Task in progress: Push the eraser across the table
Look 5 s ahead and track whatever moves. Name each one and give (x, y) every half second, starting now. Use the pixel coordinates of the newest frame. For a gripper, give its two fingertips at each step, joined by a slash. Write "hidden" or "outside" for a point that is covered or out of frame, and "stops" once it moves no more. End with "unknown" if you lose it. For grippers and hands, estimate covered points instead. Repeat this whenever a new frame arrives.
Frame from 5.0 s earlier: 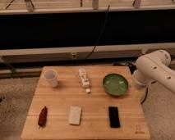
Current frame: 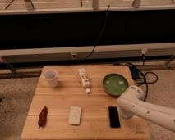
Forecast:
robot's right gripper: (122, 119)/(121, 117) (120, 119)/(119, 118) (121, 119)/(120, 118) (120, 119)/(119, 118) (120, 119)/(119, 118) (120, 119)/(119, 118) (120, 119)/(119, 117) (120, 118)/(119, 117) (119, 117)/(119, 116) stops

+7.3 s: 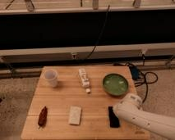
black eraser: (114, 117) (114, 117) (114, 117) (114, 117) (114, 117) (114, 117) (108, 117) (103, 117) (97, 117) (93, 117) (89, 117)
robot's right gripper: (116, 114)/(115, 113) (115, 113)/(114, 112) (115, 113)/(114, 112) (121, 114)/(121, 113) (124, 118)/(123, 117) (121, 119)/(120, 118) (116, 118)/(115, 117) (109, 118)/(108, 117) (103, 119)/(103, 118) (100, 120)/(99, 119) (98, 120)/(97, 119)

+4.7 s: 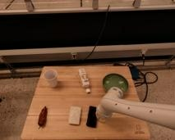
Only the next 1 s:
black eraser: (92, 117) (86, 116) (84, 116)
robot's right gripper: (100, 120)/(99, 119) (94, 120)/(93, 119) (91, 119)/(90, 118)

